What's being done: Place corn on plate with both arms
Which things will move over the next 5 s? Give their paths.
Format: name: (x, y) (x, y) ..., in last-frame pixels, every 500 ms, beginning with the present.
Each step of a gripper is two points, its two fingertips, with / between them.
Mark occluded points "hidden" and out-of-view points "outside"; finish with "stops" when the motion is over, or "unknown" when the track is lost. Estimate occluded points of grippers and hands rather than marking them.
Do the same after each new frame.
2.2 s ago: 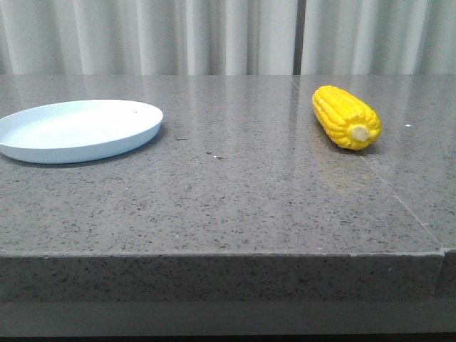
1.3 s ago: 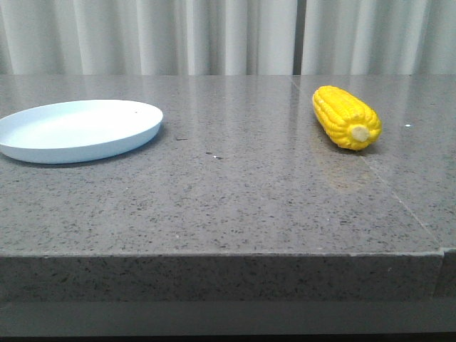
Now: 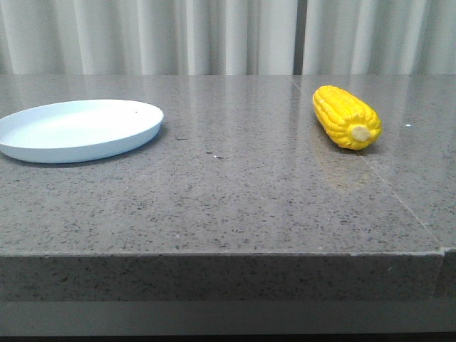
light blue plate: (79, 131) (79, 131) (79, 131) (79, 131) (80, 131) (82, 131) (84, 130) (139, 127) (207, 122) (209, 133) (209, 133)
robot's left gripper: outside outside outside outside outside/(20, 100) outside/(25, 112) (8, 112)/(10, 112) (87, 52)/(88, 52) (142, 93)/(143, 93) (111, 89)/(130, 87) outside

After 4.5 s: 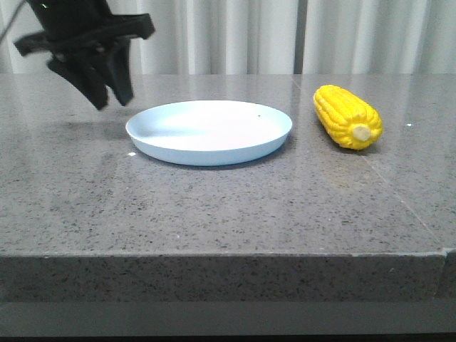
yellow corn cob: (347, 118) (347, 118) (347, 118) (347, 118) (347, 118) (347, 118) (347, 118) (348, 109) (296, 74) (235, 99) (224, 119)
robot's left gripper: (112, 90)/(131, 88) outside outside outside outside stops
robot's right gripper: outside outside outside outside outside (437, 37)/outside (325, 108)/(375, 120) (320, 125)/(350, 135) (283, 69)/(315, 76) (206, 113)/(240, 118) (201, 129)/(244, 134)

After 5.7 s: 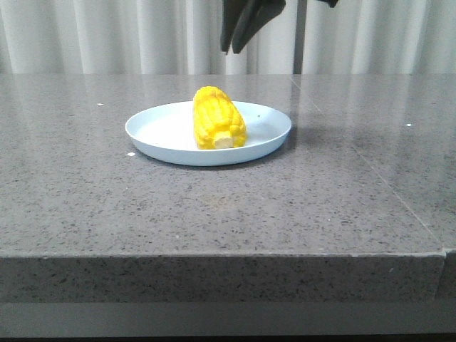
robot's right gripper: (229, 65)/(238, 67) (366, 24)/(366, 24) outside outside outside outside outside outside outside outside outside

